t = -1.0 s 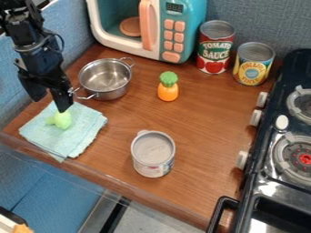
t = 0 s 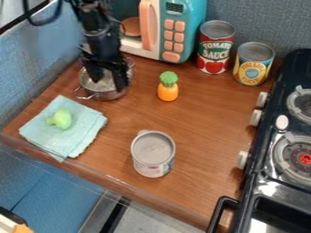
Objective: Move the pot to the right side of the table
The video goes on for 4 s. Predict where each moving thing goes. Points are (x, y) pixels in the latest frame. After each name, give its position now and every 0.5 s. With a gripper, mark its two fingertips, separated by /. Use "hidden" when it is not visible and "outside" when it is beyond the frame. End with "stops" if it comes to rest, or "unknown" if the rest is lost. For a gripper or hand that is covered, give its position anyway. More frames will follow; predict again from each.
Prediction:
small steel pot: (104, 79) (104, 79) (101, 80) (106, 73) (132, 70) (165, 87) (193, 108) (192, 109) (192, 112)
black robot gripper: (97, 81)/(122, 90) (107, 88)/(126, 98) (113, 91)/(123, 97) (124, 82)/(128, 85) (149, 79)/(154, 82) (183, 101)/(187, 103) (209, 125)/(214, 127) (207, 122)/(214, 126) (204, 118)/(216, 125)

